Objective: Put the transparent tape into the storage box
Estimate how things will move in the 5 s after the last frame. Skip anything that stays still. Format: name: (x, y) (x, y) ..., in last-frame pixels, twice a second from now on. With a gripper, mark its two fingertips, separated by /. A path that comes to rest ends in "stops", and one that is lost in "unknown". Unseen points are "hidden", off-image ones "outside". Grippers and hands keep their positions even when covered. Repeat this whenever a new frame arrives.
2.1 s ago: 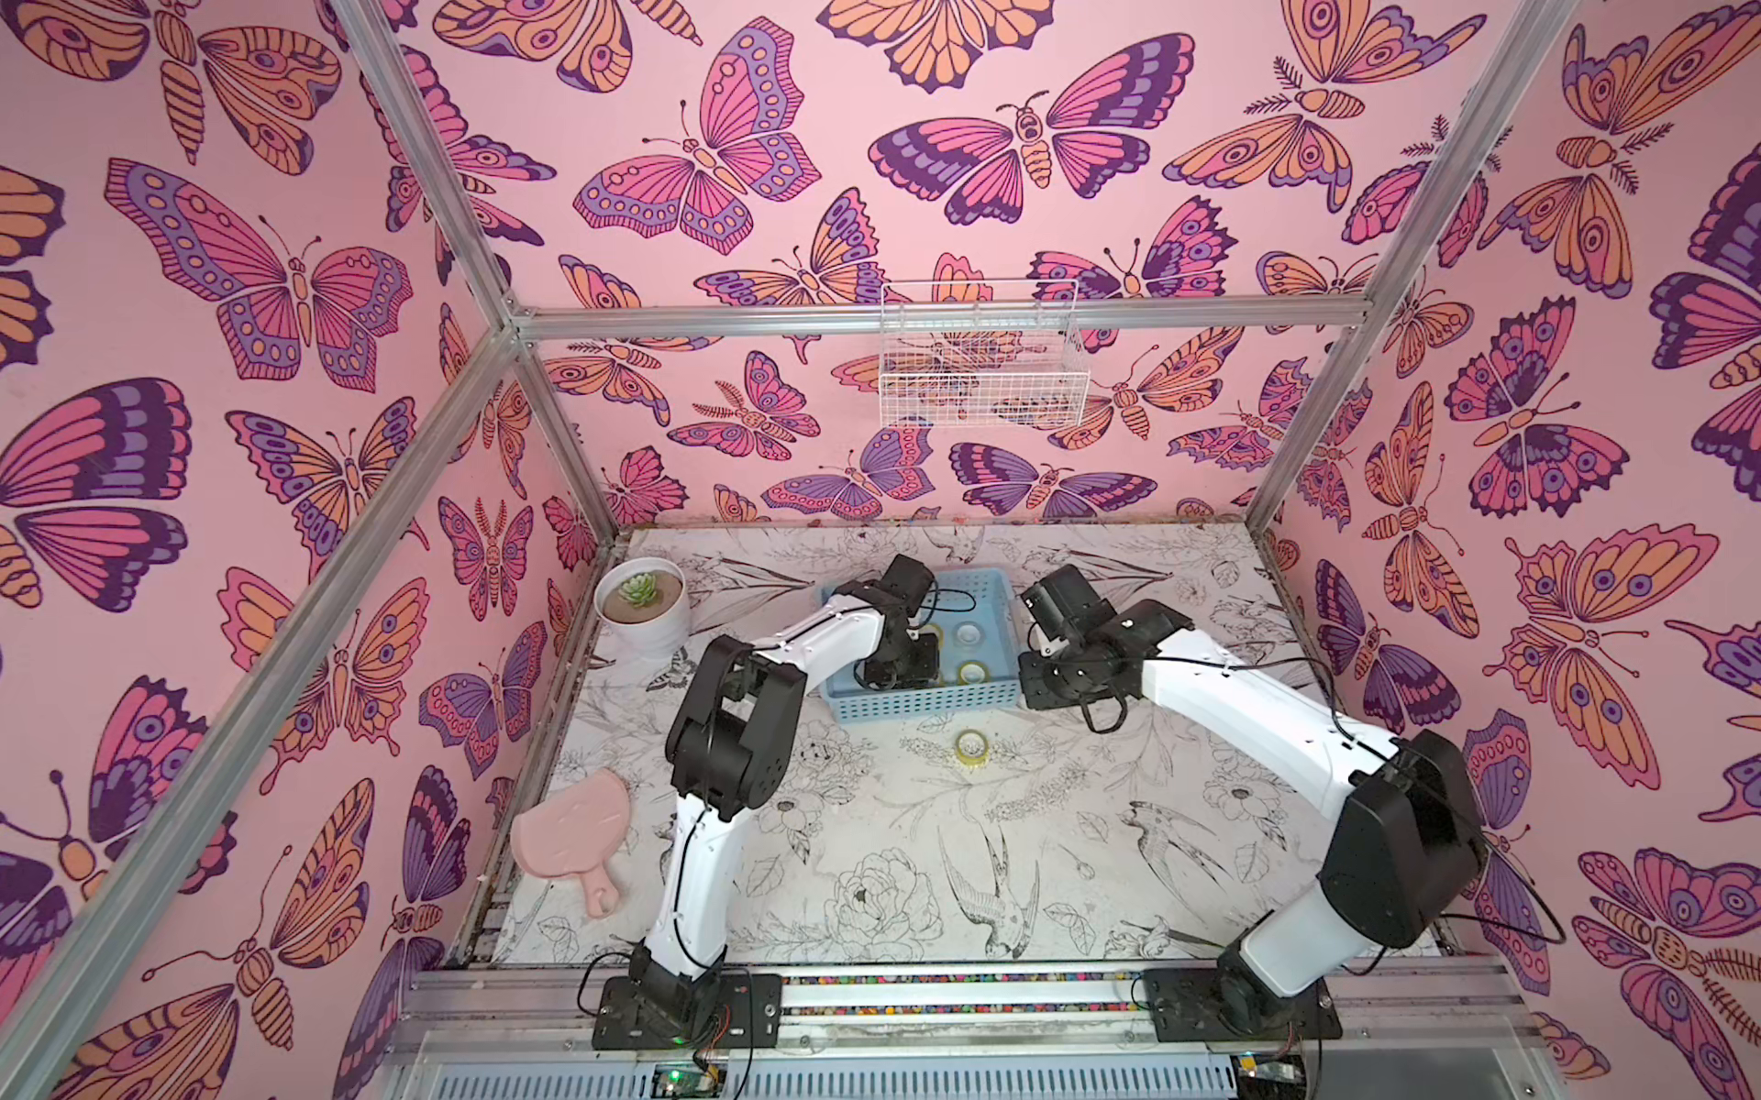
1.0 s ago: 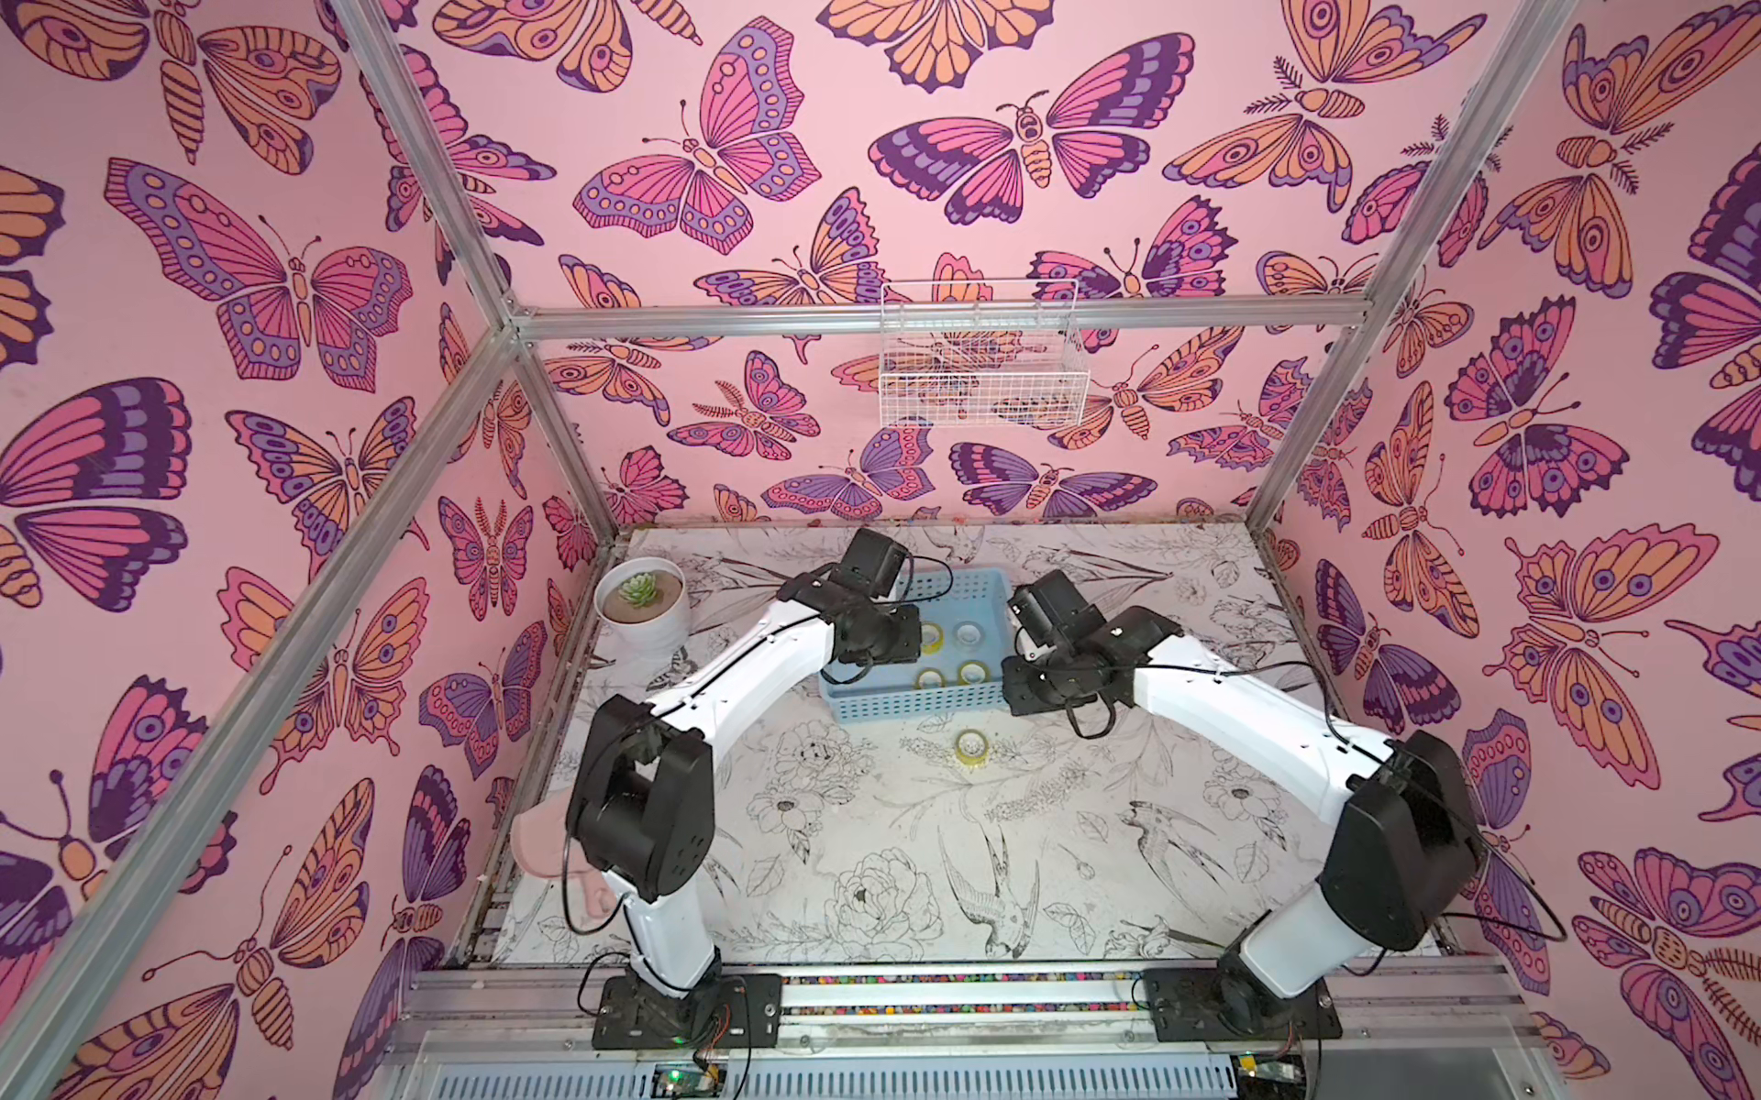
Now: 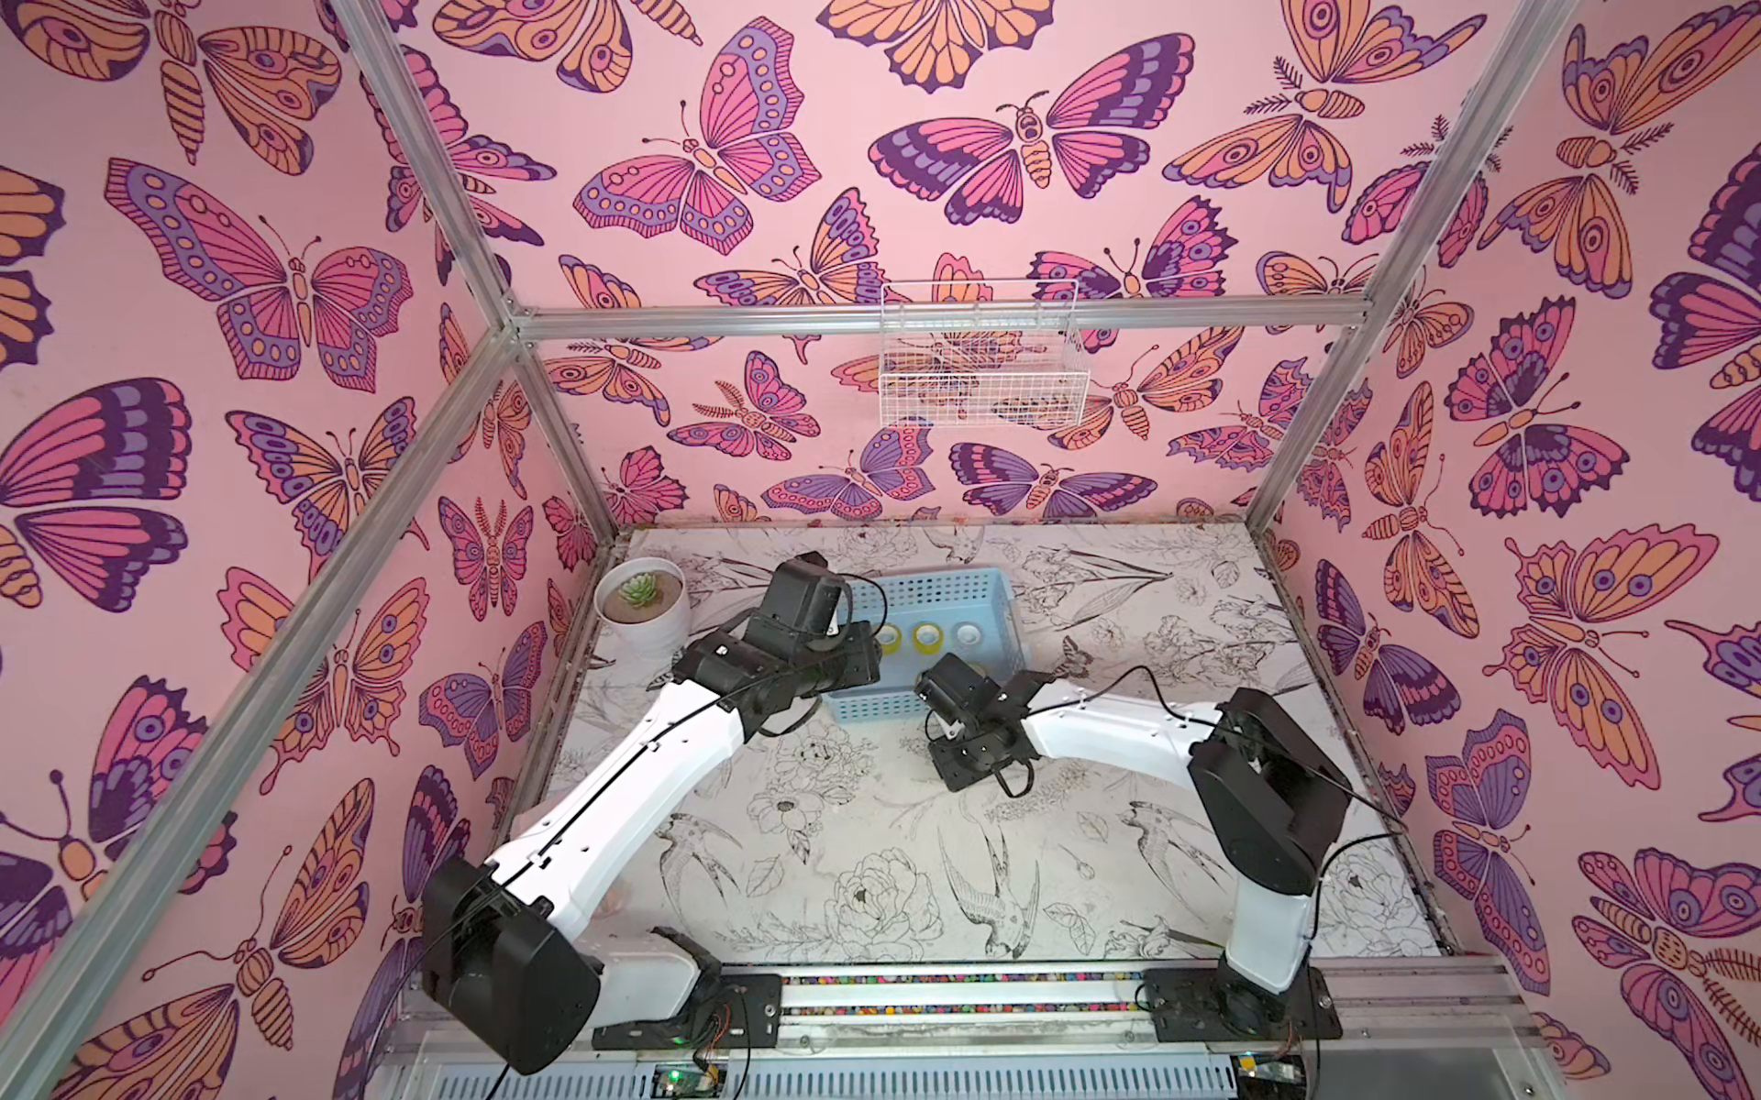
robot's left gripper: (842, 657)/(880, 650) (840, 658)/(879, 650) (840, 658)/(880, 650) (842, 659)/(882, 651) (840, 658)/(881, 651) (823, 650)/(874, 641) (798, 658)/(869, 647) (767, 664)/(845, 650) stops
robot's right gripper: (944, 772)/(970, 760) (944, 766)/(968, 751) (948, 765)/(970, 750) (953, 776)/(966, 767) (960, 782)/(968, 775) (946, 748)/(954, 742) (915, 676)/(923, 671) (888, 663)/(895, 659) (872, 681)/(879, 677) stops

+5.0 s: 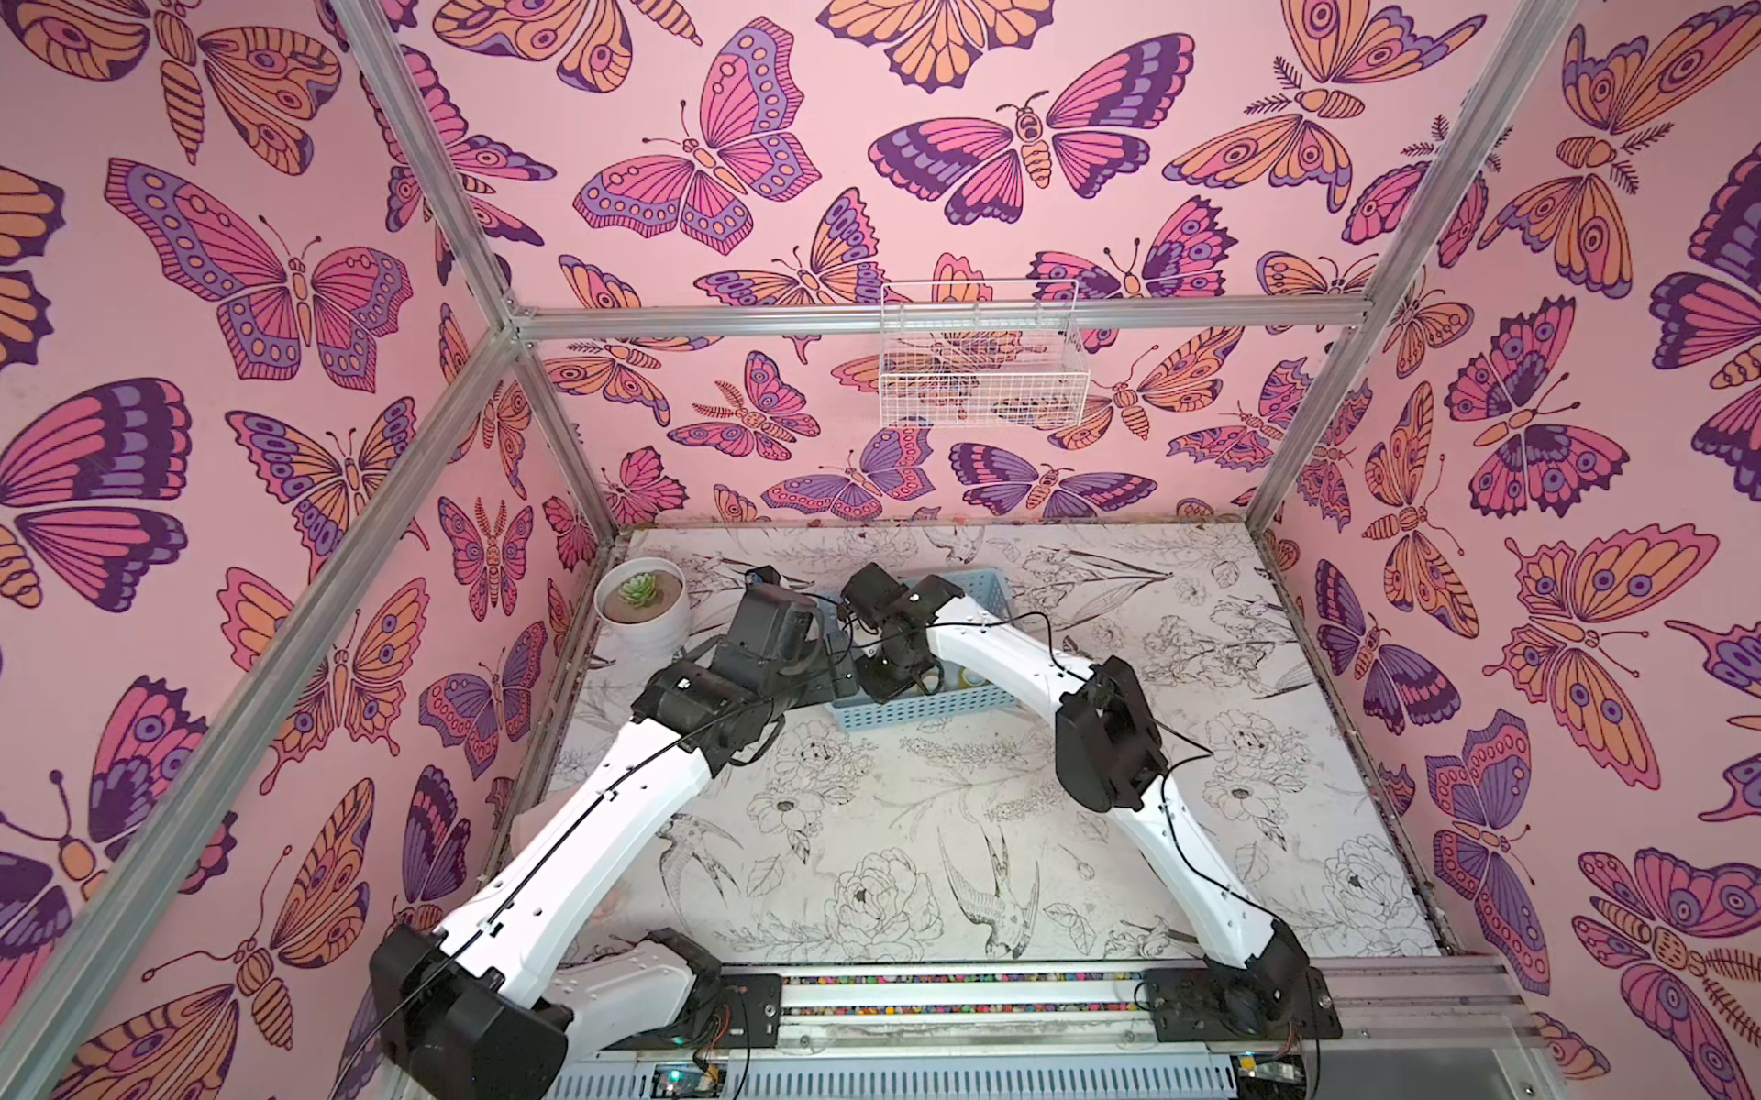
robot's left gripper: (771, 671)/(847, 656) (771, 671)/(846, 656) (771, 670)/(846, 656) (767, 665)/(841, 650) (743, 651)/(818, 637) (705, 663)/(778, 651) (673, 675)/(745, 662) (659, 682)/(727, 666) stops
robot's right gripper: (874, 694)/(880, 689) (876, 696)/(887, 689) (871, 683)/(886, 674) (869, 652)/(905, 633) (935, 610)/(999, 590) (1069, 634)/(1138, 634) (1141, 639)/(1214, 647) (1170, 651)/(1240, 665) (1190, 670)/(1260, 687) (1177, 675)/(1246, 688) (1168, 669)/(1236, 678)

